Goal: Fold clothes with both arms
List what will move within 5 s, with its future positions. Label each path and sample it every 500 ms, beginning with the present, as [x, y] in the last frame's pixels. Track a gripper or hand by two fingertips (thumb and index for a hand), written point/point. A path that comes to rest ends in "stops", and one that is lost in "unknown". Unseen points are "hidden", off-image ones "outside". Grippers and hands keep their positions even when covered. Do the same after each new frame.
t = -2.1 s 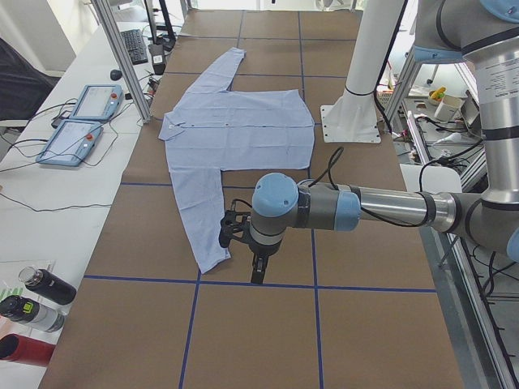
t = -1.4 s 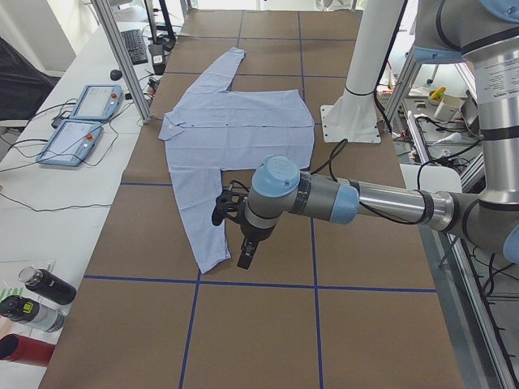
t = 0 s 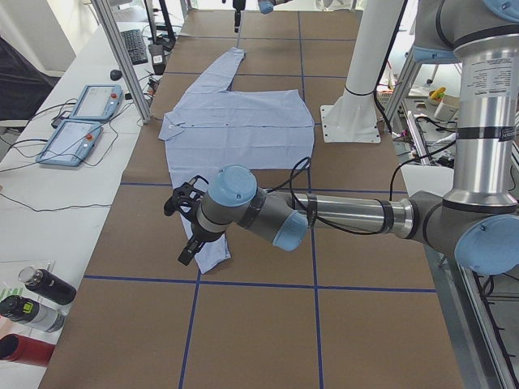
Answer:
robot's right gripper: [236, 34]/[236, 28] [235, 47]/[236, 42] [238, 52]/[239, 48] [240, 52]/[241, 49] [241, 54]/[242, 51] [241, 53]/[242, 53] [235, 53]/[235, 53] [220, 68]/[220, 68] [213, 93]/[213, 92] [217, 113]/[217, 113] [226, 125]/[226, 124]

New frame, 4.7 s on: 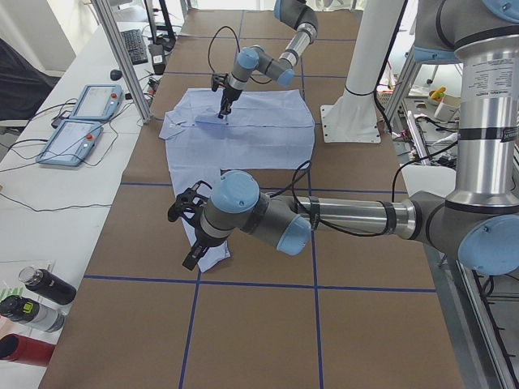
robot's left gripper: [191, 262]/[209, 237] [191, 263]/[209, 238] [191, 264]/[209, 238] [191, 264]/[209, 238] [191, 264]/[210, 238] [191, 263]/[210, 238] [191, 263]/[210, 237] [191, 264]/[210, 238] [192, 265]/[210, 239] [191, 272]/[208, 245] [197, 274]/[211, 247]
robot's right gripper: [220, 118]/[220, 118] [228, 127]/[228, 126] [230, 134]/[229, 127] [230, 138]/[227, 124] [219, 130]/[217, 118] [222, 133]/[221, 123] [226, 137]/[225, 129] [229, 144]/[228, 135] [234, 152]/[232, 143] [220, 126]/[220, 113] [212, 78]/[209, 66]

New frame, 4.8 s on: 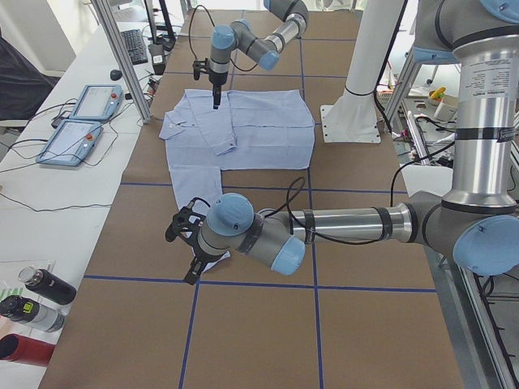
light blue shirt: [229, 146] [229, 146] [229, 146] [229, 146] [229, 146] [229, 145] [229, 145] [229, 142] [231, 138] [232, 134] [234, 132]
robot's left gripper: [193, 275]/[208, 248] [208, 267]/[218, 241] [218, 265]/[225, 240] [219, 260]/[225, 236] [220, 258]/[224, 234] [219, 262]/[223, 240] [220, 254]/[221, 247] [225, 232]/[225, 231] [212, 192]/[212, 191] [208, 128]/[208, 127] [229, 95]/[229, 95]
robot's right gripper: [213, 96]/[211, 83] [217, 55]/[213, 45] [223, 46]/[218, 37] stops

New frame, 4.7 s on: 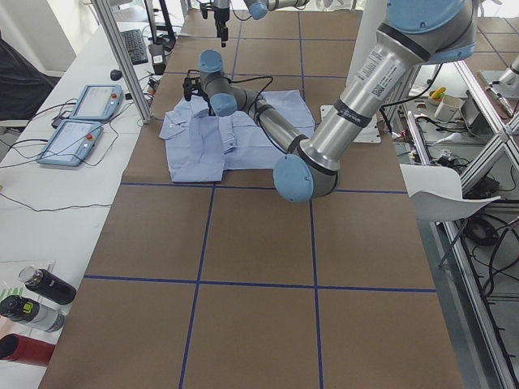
green-handled reacher stick: hidden hidden hidden hidden hidden hidden hidden hidden [31, 75] [16, 64] [16, 42]
hand on the right: outside outside outside outside outside outside outside outside [37, 70]/[40, 75] [21, 76]/[24, 81] [20, 58]/[22, 58]
robot's left gripper: [214, 111]/[214, 110] [235, 91]/[235, 90] [247, 96]/[247, 90] [256, 96]/[256, 85] [261, 109]/[262, 93] [270, 129]/[272, 112] [281, 155]/[284, 138] [294, 165]/[295, 151] [299, 168]/[299, 157] [301, 169]/[302, 160] [303, 169]/[303, 162]
robot's right gripper: [223, 47]/[219, 38] [224, 47]/[219, 38] [224, 48]/[220, 38] [224, 48]/[219, 39] [235, 56]/[233, 47] [268, 69]/[268, 61] [285, 77]/[285, 68] stops

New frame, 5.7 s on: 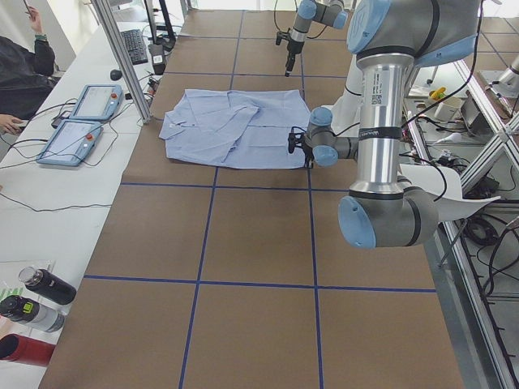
light blue shirt: [238, 130] [238, 130] [238, 130] [238, 130] [238, 130] [238, 130] [238, 130] [238, 130] [244, 126] [252, 122] [259, 118]
green-handled reacher stick: [27, 6] [26, 12] [25, 17] [22, 20] [6, 6] [6, 6] [5, 6] [4, 6] [16, 13] [29, 21] [42, 29]
hand on the right: [30, 15]/[30, 8] [25, 18]/[23, 11] [20, 21]/[16, 14] [15, 23]/[10, 16] [11, 20]/[10, 13] [11, 19]/[10, 12] [12, 18]/[10, 11] [13, 17]/[11, 11] [18, 18]/[18, 11] [23, 19]/[25, 13] [29, 20]/[33, 14]
robot's left gripper: [306, 166]/[306, 166] [306, 165]/[306, 165] [306, 162]/[306, 162] [305, 160]/[305, 160] [305, 161]/[305, 161] [305, 162]/[305, 161] [305, 161]/[305, 161] [306, 161]/[306, 161] [306, 158]/[306, 158] [315, 130]/[315, 130] [329, 109]/[329, 109]
robot's right gripper: [286, 77]/[286, 68] [288, 73]/[288, 66] [290, 78]/[292, 72] [293, 86]/[295, 82] [296, 91]/[296, 89] [296, 91]/[296, 90] [296, 92]/[297, 90] [297, 93]/[297, 92] [297, 92]/[297, 92] [300, 79]/[300, 79] [313, 58]/[313, 58]

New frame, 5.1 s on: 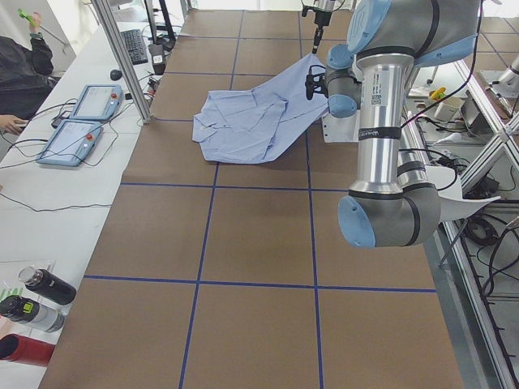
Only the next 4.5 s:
light blue shirt: [260, 118] [254, 120] [248, 123] [242, 125] [239, 125] stops
green-handled reacher stick: [45, 30] [45, 29] [46, 28] [47, 27] [34, 28] [29, 27] [27, 25] [25, 23] [27, 26] [29, 29]
hand on the right: [30, 20]/[34, 14] [29, 20]/[32, 14] [27, 20]/[30, 14] [26, 20]/[29, 14] [23, 21]/[23, 14] [21, 21]/[21, 14] stops
robot's left gripper: [330, 108]/[330, 108] [307, 121]/[307, 121] [268, 124]/[268, 124] [235, 142]/[235, 142] [225, 149]/[225, 149] [223, 139]/[223, 139] [224, 139]/[224, 139] [222, 147]/[222, 147] [220, 153]/[220, 152] [233, 153]/[236, 138]
robot's right gripper: [314, 55]/[314, 55] [292, 57]/[292, 57] [261, 57]/[261, 57] [236, 69]/[236, 69] [221, 76]/[221, 76] [217, 59]/[217, 59] [221, 60]/[221, 60] [217, 76]/[217, 75] [217, 79]/[218, 78] [216, 71]/[217, 65]

